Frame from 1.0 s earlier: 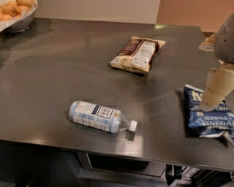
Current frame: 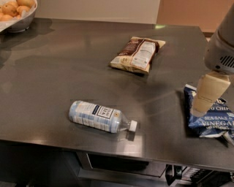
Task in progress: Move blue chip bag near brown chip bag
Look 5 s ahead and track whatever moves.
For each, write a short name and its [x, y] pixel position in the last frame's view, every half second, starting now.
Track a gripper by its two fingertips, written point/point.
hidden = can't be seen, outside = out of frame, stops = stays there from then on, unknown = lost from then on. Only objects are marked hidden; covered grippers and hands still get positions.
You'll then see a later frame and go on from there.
blue chip bag: [211, 113] [211, 113] [211, 113] [211, 113] [211, 113] [209, 114] [205, 111] [204, 103] [201, 91] [190, 80] [179, 69]
robot gripper: [197, 115]/[207, 64] [195, 119]/[215, 78] [197, 122]/[222, 87] [196, 124]/[222, 92] [193, 127]/[220, 96] [199, 125]/[218, 102] [208, 118]/[213, 111] [210, 105]/[213, 100] [208, 91]/[211, 87] [197, 80]/[199, 77] [185, 69]/[188, 66]

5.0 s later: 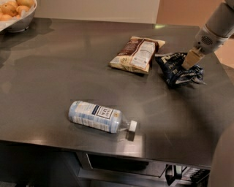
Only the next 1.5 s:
blue chip bag: [179, 69] [170, 64] [168, 62] [167, 63]
robot gripper: [185, 69]/[188, 66] [176, 63]/[179, 60] [171, 63]/[179, 57] [168, 65]/[180, 55]

